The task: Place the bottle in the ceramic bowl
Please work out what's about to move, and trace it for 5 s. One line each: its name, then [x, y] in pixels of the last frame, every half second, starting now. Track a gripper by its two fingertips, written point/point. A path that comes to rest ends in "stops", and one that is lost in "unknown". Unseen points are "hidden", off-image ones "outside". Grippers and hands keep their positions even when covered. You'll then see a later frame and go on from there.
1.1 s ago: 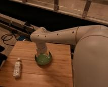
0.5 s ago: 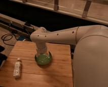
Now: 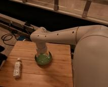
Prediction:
robot's right gripper: [38, 58]/[48, 56] [38, 58]/[48, 56] [38, 58]/[48, 56] [33, 56]/[44, 53] [25, 54]/[35, 51] [19, 57]/[29, 52] [18, 57]/[29, 53] [11, 62]/[21, 56] [8, 65]/[19, 59] [11, 67]/[21, 60] [11, 67]/[21, 61]

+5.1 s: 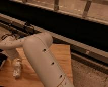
white plastic bottle: [17, 69] [17, 69] [17, 69] [17, 69] [18, 66] [23, 60] [32, 56] [37, 54] [39, 53] [40, 54] [43, 54]
robot's right gripper: [11, 67]/[21, 61] [13, 67]/[23, 62] [11, 70]/[21, 65] [15, 69]/[18, 67] [16, 67]/[16, 67] [23, 58]/[23, 58] [31, 54]/[32, 54] [37, 51]/[38, 50] [37, 50]/[39, 49] [34, 52]/[42, 48] [32, 52]/[43, 47]

